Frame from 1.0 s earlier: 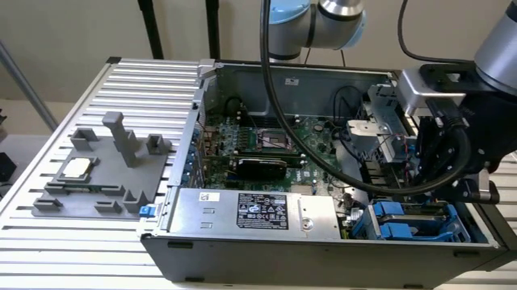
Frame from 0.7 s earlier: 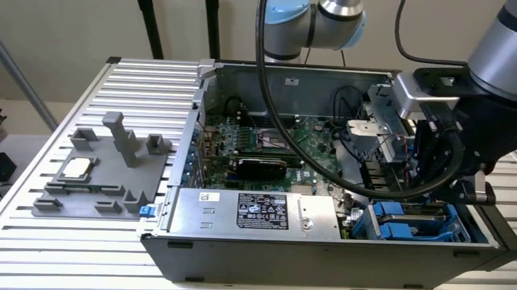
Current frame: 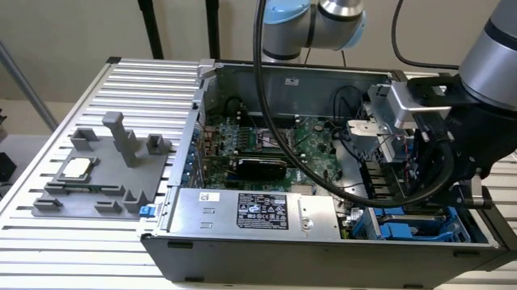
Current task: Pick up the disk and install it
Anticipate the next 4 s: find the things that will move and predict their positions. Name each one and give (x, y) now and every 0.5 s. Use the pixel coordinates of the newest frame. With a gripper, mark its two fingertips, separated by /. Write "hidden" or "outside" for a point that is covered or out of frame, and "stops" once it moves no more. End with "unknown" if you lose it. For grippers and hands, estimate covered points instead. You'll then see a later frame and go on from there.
gripper: (417, 197)/(417, 197) (415, 199)/(415, 199) (414, 201)/(414, 201) (414, 202)/(414, 202) (406, 173)/(429, 227) (408, 169)/(432, 224) (403, 165)/(427, 220) (402, 178)/(415, 209) (406, 195)/(406, 195)

